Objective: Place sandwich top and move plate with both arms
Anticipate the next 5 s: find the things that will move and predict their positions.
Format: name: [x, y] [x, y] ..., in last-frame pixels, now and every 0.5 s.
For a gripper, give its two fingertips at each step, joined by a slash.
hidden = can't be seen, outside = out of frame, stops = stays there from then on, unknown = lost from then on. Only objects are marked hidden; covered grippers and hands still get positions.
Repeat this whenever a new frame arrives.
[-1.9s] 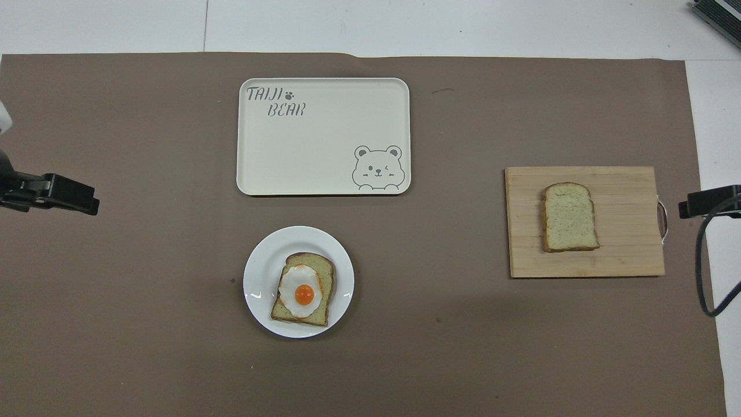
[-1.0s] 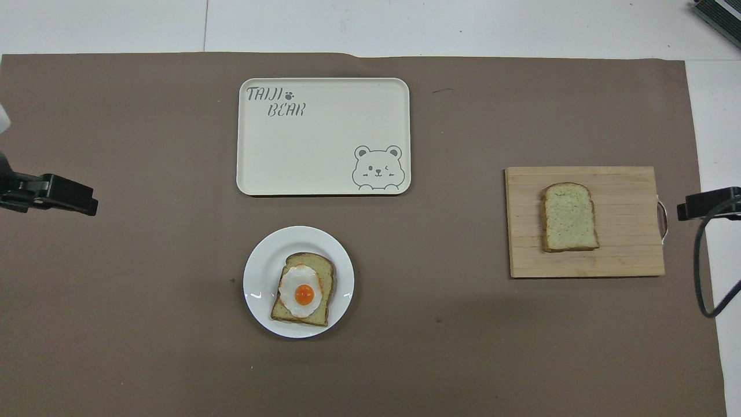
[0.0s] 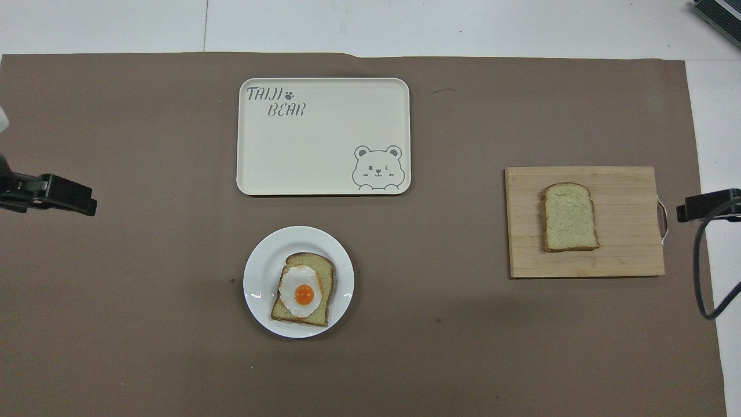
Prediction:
robot's left gripper: [89, 207]/[24, 205] [91, 212]/[27, 209] [93, 221]/[28, 218] [127, 224]/[71, 222] [164, 234]/[119, 230] [186, 239]/[149, 232] [200, 246]/[169, 237] [201, 244]/[175, 234] [209, 240]/[187, 233] [227, 246]/[208, 242] [239, 262]/[222, 256]
robot's right gripper: outside/[689, 214] outside/[689, 215] outside/[686, 218] [695, 210]/[641, 211] [651, 197]/[608, 198] [624, 202]/[585, 205] [616, 211]/[578, 215] [602, 214]/[576, 217] [592, 215]/[580, 215] [589, 214]/[584, 214] [590, 208]/[588, 208]

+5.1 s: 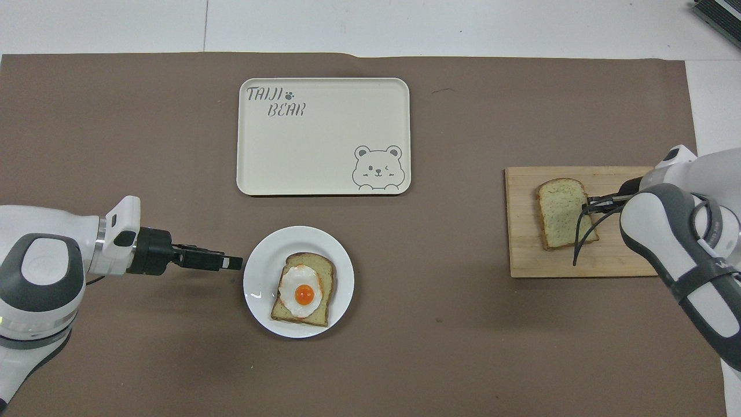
plain bread slice: [566, 213] [575, 209] [561, 211] [549, 210] [466, 218] [382, 242] [338, 258] [308, 269] [299, 290] stops
robot's left gripper: [240, 264]/[223, 258] [243, 272]/[227, 267] [251, 280]/[235, 276] [256, 282]/[240, 278] [262, 292]/[250, 289] [261, 291]/[260, 291] stops
robot's right gripper: [591, 207]/[589, 207] [603, 201]/[601, 201] [597, 202]/[595, 202] [547, 201]/[545, 201] [488, 214]/[486, 214] [414, 237]/[411, 236] [373, 253]/[371, 252] [341, 266]/[338, 265] [329, 286]/[327, 286] [323, 288]/[321, 288] [338, 279]/[320, 277]

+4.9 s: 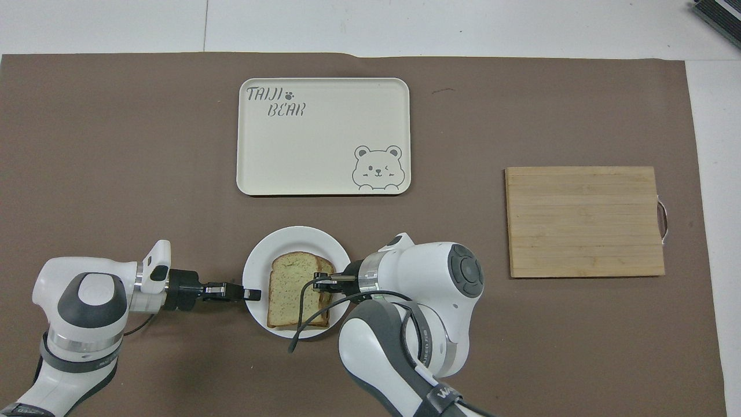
plain bread slice: [296, 291] [297, 290] [296, 285] [290, 263] [282, 234] [276, 191] [276, 168] [295, 136] [305, 132] [311, 136] [315, 145]
round white plate: [299, 283] [299, 283] [297, 278] [291, 256] [286, 227] [278, 185] [279, 163] [298, 132] [307, 128] [311, 132] [316, 141]
dark-crusted bread slice: [304, 292] [304, 292] [303, 288] [299, 266] [294, 239] [286, 197] [287, 174] [306, 143] [314, 139] [317, 143] [321, 151]
robot's left gripper: [259, 293]/[258, 293] [259, 293]/[258, 293] [257, 289]/[257, 290] [250, 270]/[249, 270] [238, 240]/[238, 241] [229, 201]/[229, 202] [242, 157]/[241, 158] [259, 141]/[258, 142] [270, 144]/[269, 145] [274, 148]/[273, 149] [278, 154]/[278, 154]
robot's right gripper: [331, 283]/[321, 282] [369, 253]/[332, 250] [436, 209]/[398, 207] [514, 196]/[473, 198] [558, 201]/[512, 204] [609, 226]/[555, 221] [689, 227]/[634, 213] [699, 214]/[636, 205] outside/[682, 209] outside/[687, 210] outside/[685, 214]

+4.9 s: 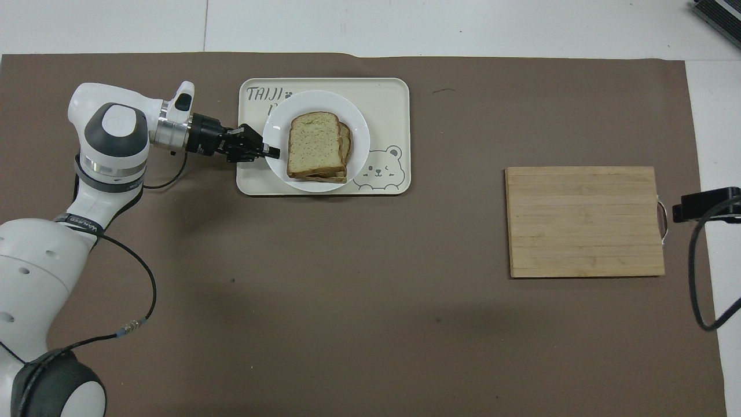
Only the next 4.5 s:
robot's left gripper: [278, 153]/[277, 154] [283, 147]/[279, 153] [271, 125]/[258, 140] [240, 122]/[214, 136] [189, 128]/[148, 133] [157, 151]/[107, 155] [125, 167]/[68, 172] [88, 191]/[21, 194] [85, 202]/[17, 204] [86, 209]/[18, 212]

